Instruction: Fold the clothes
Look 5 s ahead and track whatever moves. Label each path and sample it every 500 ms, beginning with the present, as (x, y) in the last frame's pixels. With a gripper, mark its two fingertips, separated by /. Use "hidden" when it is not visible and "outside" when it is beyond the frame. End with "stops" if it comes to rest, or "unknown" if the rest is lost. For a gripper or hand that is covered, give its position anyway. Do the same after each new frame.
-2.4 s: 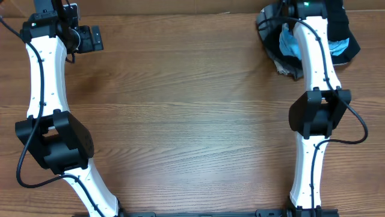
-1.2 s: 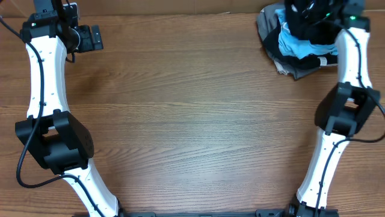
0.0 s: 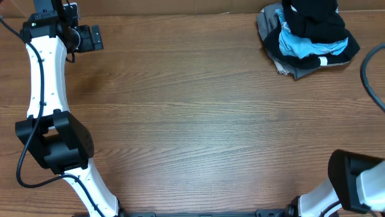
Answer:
robot's left gripper: (71, 47)/(100, 41) (71, 47)/(100, 41) (71, 47)/(100, 41) (71, 47)/(100, 41) (71, 47)/(100, 41) (71, 47)/(100, 41) (71, 47)/(100, 41) (71, 47)/(100, 41) (71, 47)/(100, 41) (78, 43)/(107, 38) (85, 71)/(123, 72)
robot's right gripper: outside outside outside (311, 68)/(350, 67) (296, 107)/(328, 108) (296, 115)/(324, 115) (286, 119)/(312, 123) stops

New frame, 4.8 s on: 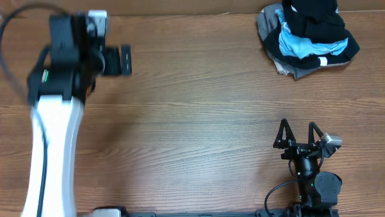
robot's left gripper: (92, 52)/(128, 52) (79, 76)/(119, 78) (98, 114)/(133, 118) (106, 126)/(138, 130) stops

